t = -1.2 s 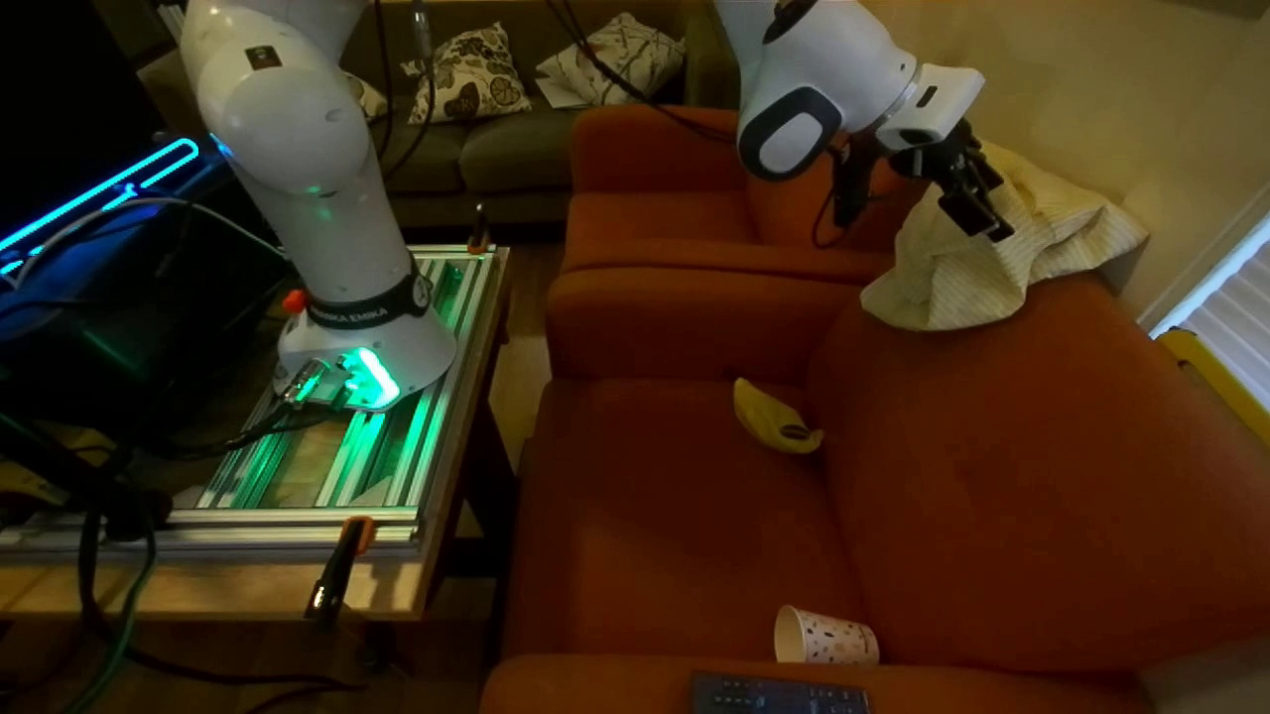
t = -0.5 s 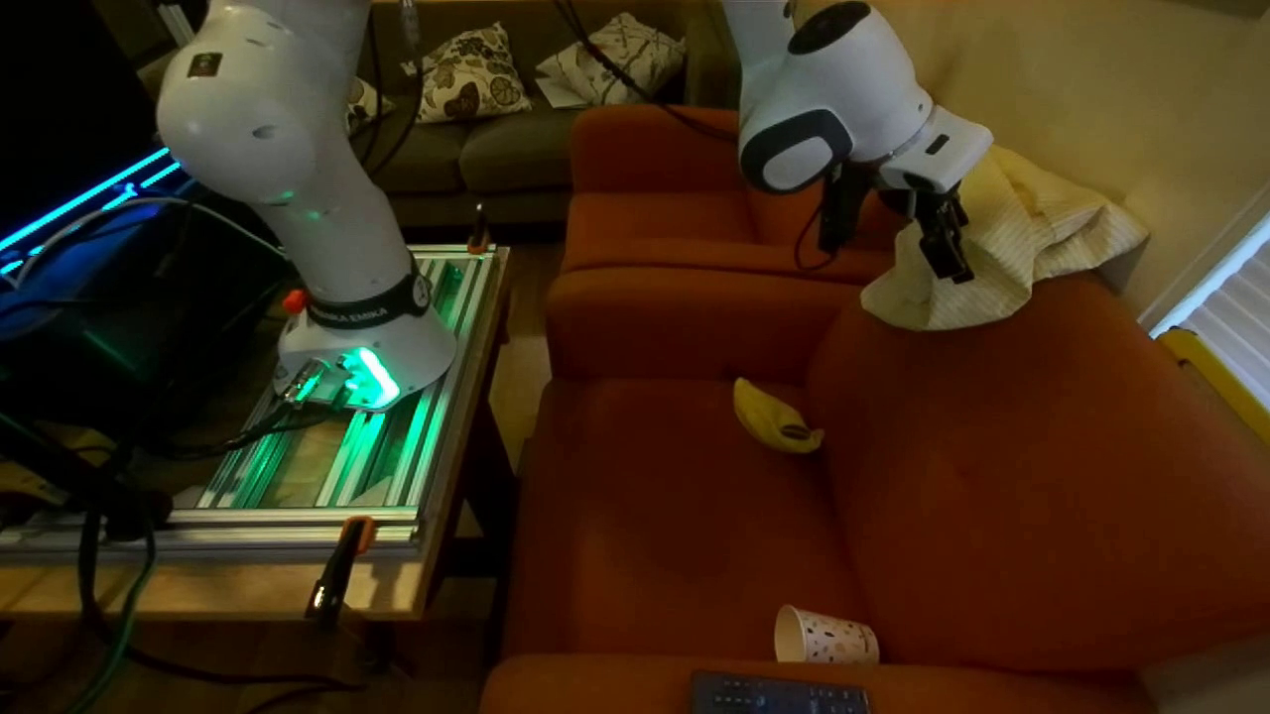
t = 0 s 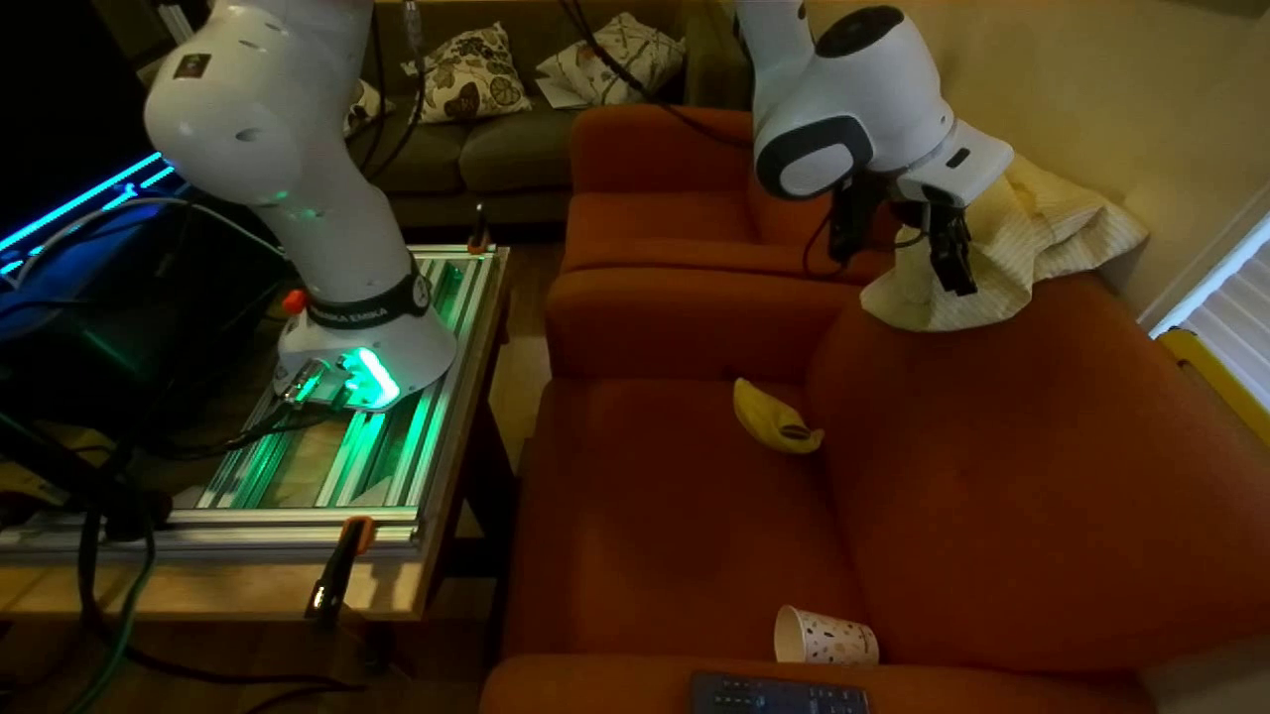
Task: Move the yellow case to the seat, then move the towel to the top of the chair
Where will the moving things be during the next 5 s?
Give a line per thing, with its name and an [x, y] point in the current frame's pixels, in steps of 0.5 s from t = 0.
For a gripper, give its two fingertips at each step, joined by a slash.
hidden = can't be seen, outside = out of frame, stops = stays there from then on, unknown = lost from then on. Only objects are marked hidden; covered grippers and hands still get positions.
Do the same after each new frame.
cream checked towel: [992, 238] [996, 236] [1014, 226] [1030, 221] [1044, 218] [1055, 218] [1053, 226] stops
gripper: [967, 290]/[962, 242] [969, 270]/[966, 248] [992, 230]/[991, 226] [1033, 179]/[1030, 175] [1093, 146]/[1090, 142] [1095, 186]/[1092, 182] [1090, 211]/[1083, 201] [1087, 205]/[1062, 174] [1081, 184]/[1047, 145] [1077, 161]/[1042, 123] [1071, 159]/[1043, 121]

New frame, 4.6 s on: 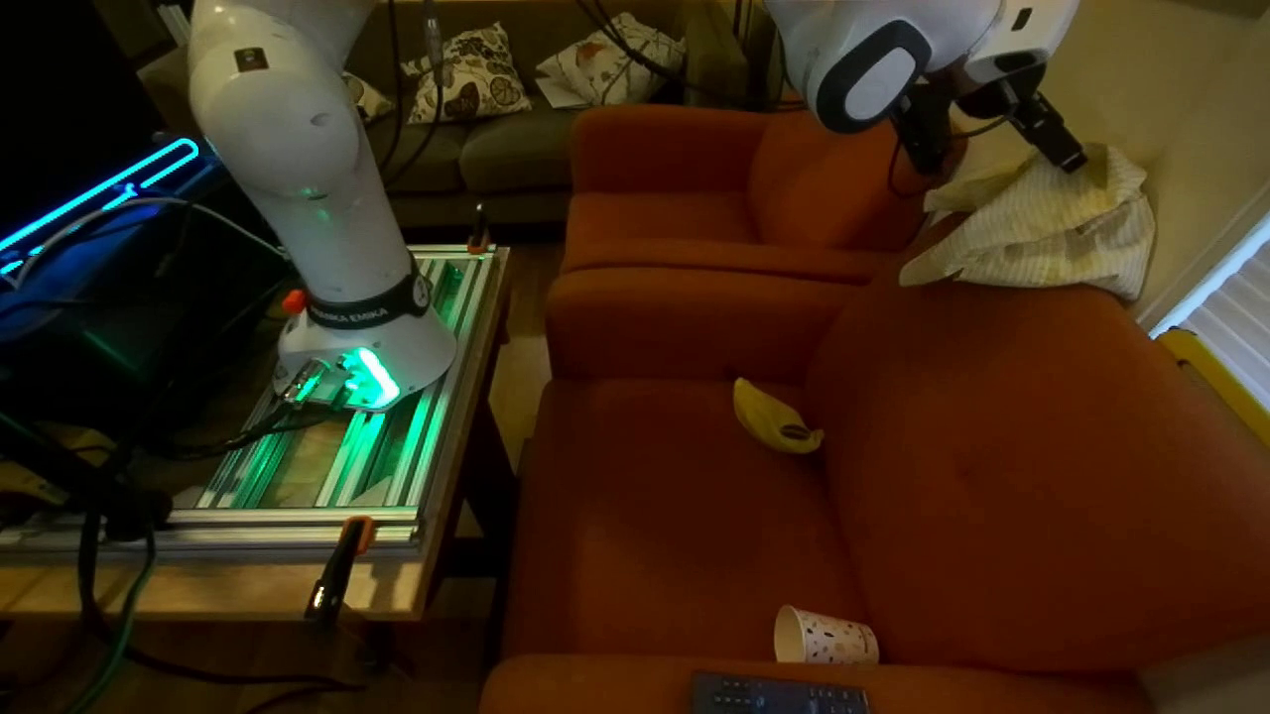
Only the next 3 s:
gripper: [1076, 162]/[1043, 124] [1068, 159]/[1042, 121] [1052, 167]/[1033, 126] [1035, 174]/[1025, 127] [994, 209]/[993, 158] [942, 221]/[934, 176] [934, 222]/[925, 177]

